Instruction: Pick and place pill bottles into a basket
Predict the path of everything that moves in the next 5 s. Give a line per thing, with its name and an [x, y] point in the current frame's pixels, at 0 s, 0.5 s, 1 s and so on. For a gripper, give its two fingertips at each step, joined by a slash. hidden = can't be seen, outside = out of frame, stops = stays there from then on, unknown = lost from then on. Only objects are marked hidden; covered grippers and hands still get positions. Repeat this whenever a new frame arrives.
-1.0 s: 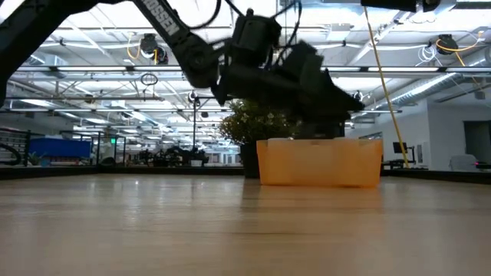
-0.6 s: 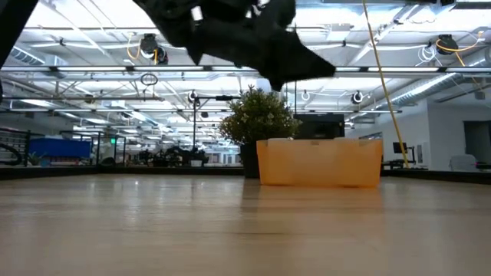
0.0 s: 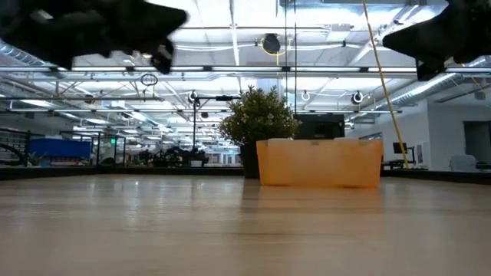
robot's left gripper: [191, 19]/[191, 19] [134, 52]/[134, 52] [130, 68]/[130, 68] [108, 38]/[106, 36] [109, 44]/[106, 41] stops
robot's right gripper: [385, 45]/[385, 45] [396, 51]/[396, 51] [400, 59]/[400, 59] [414, 48]/[414, 48] [402, 62]/[402, 62] stops

